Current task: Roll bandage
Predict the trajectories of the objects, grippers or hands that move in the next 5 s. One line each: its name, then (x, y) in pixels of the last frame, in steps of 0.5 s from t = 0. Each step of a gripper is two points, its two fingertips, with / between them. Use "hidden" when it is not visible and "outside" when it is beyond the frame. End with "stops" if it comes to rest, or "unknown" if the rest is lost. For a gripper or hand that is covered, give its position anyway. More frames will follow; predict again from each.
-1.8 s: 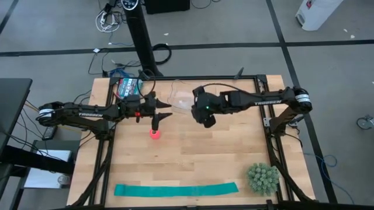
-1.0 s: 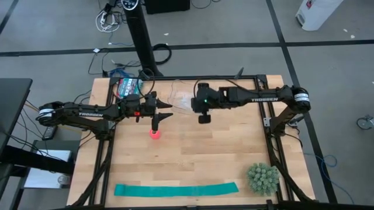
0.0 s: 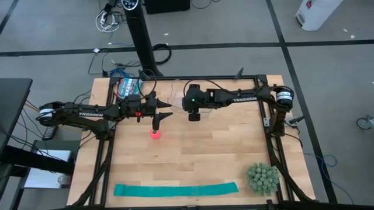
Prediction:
robot's right gripper: (185, 107)/(185, 100) (189, 100)/(189, 100) (190, 104)/(190, 102) (193, 106)/(193, 101) (192, 110)/(192, 106) (194, 106)/(194, 102) (194, 108)/(195, 104) (195, 108)/(195, 106) (190, 102)/(190, 101) (190, 111)/(190, 105) (191, 110)/(191, 109)

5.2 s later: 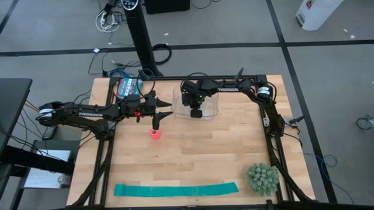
clear plastic bag: (192, 107) (190, 114) (189, 121) (184, 125) (182, 120) (183, 111) (183, 106) (184, 108) (186, 115) (187, 119) (187, 123)
robot's left gripper: (172, 105)/(173, 112) (172, 105)/(173, 112) (173, 112)/(174, 120) (170, 121)/(171, 130) (166, 125)/(168, 134) (171, 128)/(174, 136) (177, 121)/(182, 129) (176, 115)/(181, 122) (178, 119)/(179, 119) (174, 125)/(174, 126) (173, 127)/(173, 128)
robot's right gripper: (191, 108)/(191, 108) (192, 101)/(192, 101) (185, 119)/(185, 119) (175, 123)/(175, 123) (178, 116)/(178, 116) (184, 109)/(184, 109) (184, 106)/(184, 106) (184, 110)/(184, 110) (183, 118)/(183, 116) (194, 125)/(196, 120) (201, 131)/(201, 126)

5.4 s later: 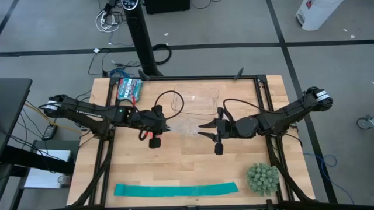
clear plastic bag: (186, 126) (184, 128) (182, 129) (183, 129) (191, 133) (196, 141) (195, 139) (194, 137) (189, 135) (187, 133) (184, 132)
robot's left gripper: (171, 129)/(171, 130) (171, 130)/(171, 131) (171, 131)/(171, 132) (174, 122)/(174, 130) (177, 127)/(177, 137) (172, 128)/(172, 136) (172, 124)/(173, 133) (172, 122)/(173, 130) (172, 122)/(173, 129) (174, 127)/(174, 127) (175, 127)/(175, 127)
robot's right gripper: (198, 133)/(199, 128) (186, 129)/(187, 122) (178, 127)/(179, 119) (181, 123)/(181, 123) (196, 126)/(196, 126) (195, 136)/(195, 136) (203, 131)/(203, 131) (201, 130)/(201, 130) (196, 130)/(196, 130) (192, 130)/(193, 128) (201, 128)/(204, 121)

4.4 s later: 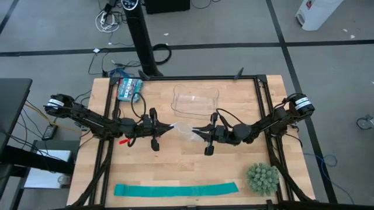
clear plastic bag: (188, 133) (185, 132) (180, 133) (166, 138) (152, 143) (142, 147) (140, 148) stops
robot's left gripper: (174, 127)/(174, 127) (174, 126)/(174, 127) (170, 133)/(170, 133) (155, 139)/(155, 139) (143, 141)/(143, 141) (136, 138)/(136, 138) stops
robot's right gripper: (192, 130)/(192, 129) (200, 127)/(203, 121) (195, 133)/(197, 126) (179, 136)/(180, 129) (167, 140)/(166, 133) (161, 136)/(161, 130) (157, 130)/(157, 124) (153, 138)/(152, 132) (154, 136)/(152, 131) (158, 137)/(156, 132) (162, 140)/(160, 135)

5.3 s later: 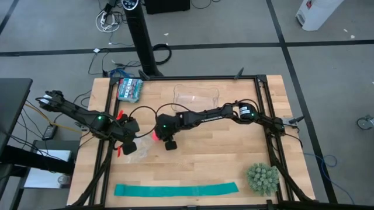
clear plastic bag: (138, 149) (144, 148) (170, 141) (182, 132) (185, 130) (186, 130) (186, 130) (186, 130) (186, 133) stops
pink bandage roll: (157, 135) (165, 132) (180, 126) (188, 123) (192, 122) (189, 122) (186, 120) (185, 125) (187, 131) stops
robot's left gripper: (136, 136)/(136, 136) (140, 136)/(140, 136) (163, 134)/(163, 134) (174, 132)/(174, 132) (178, 128)/(178, 128) (179, 128)/(179, 128) (179, 128)/(179, 128) (179, 128)/(179, 128) (181, 131)/(181, 131) (181, 133)/(181, 133) (181, 134)/(181, 134)
robot's right gripper: (159, 139)/(158, 135) (166, 135)/(166, 135) (182, 131)/(182, 131) (188, 134)/(188, 134) (194, 128)/(194, 127) (189, 127)/(189, 127) (187, 126)/(187, 126) (186, 132)/(186, 131) (188, 138)/(188, 138) (187, 137)/(187, 137) (186, 139)/(186, 135)

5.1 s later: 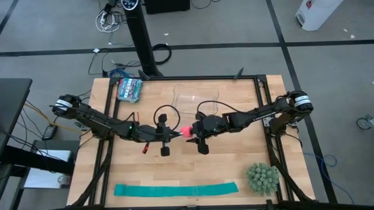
pink bandage roll: (186, 132) (192, 131) (193, 133) (194, 132) (194, 131) (194, 131) (195, 135) (193, 140) (190, 140) stops
robot's right gripper: (186, 141)/(186, 135) (193, 141)/(193, 133) (193, 138)/(193, 131) (196, 138)/(196, 132) (201, 137)/(200, 130) (202, 129)/(202, 128) (204, 136)/(204, 136) (205, 134)/(205, 134) (204, 135)/(204, 135) (200, 131)/(200, 126) (186, 134)/(185, 129)

